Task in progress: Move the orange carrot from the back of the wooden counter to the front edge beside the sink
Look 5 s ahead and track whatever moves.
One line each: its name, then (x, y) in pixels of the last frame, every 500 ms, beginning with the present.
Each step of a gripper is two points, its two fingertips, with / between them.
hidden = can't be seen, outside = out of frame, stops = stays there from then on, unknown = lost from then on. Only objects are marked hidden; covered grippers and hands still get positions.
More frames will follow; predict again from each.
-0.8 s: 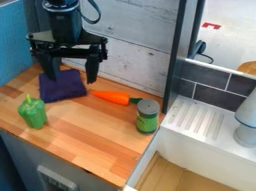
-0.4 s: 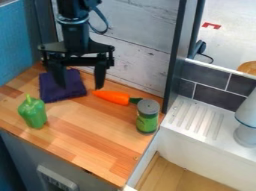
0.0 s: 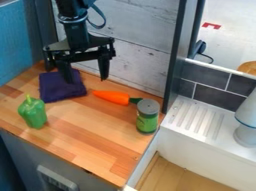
orange toy carrot: (116, 98) (116, 98) (116, 98) (116, 99) (116, 100) (114, 94) (102, 64) (88, 82) (85, 122) (101, 146) (105, 154)
black robot gripper: (70, 83)/(104, 80) (85, 90)/(111, 81) (100, 96)/(119, 87) (105, 101)/(121, 92) (108, 105)/(121, 96) (107, 98)/(117, 91) (93, 70)/(104, 61) (79, 90)/(91, 78) (76, 130)/(89, 117) (91, 154)/(103, 140) (93, 162)/(109, 146)

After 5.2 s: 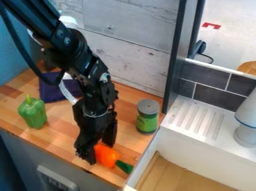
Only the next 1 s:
black robot gripper: (92, 164)/(110, 146) (88, 157)/(108, 140) (72, 122)/(97, 110)

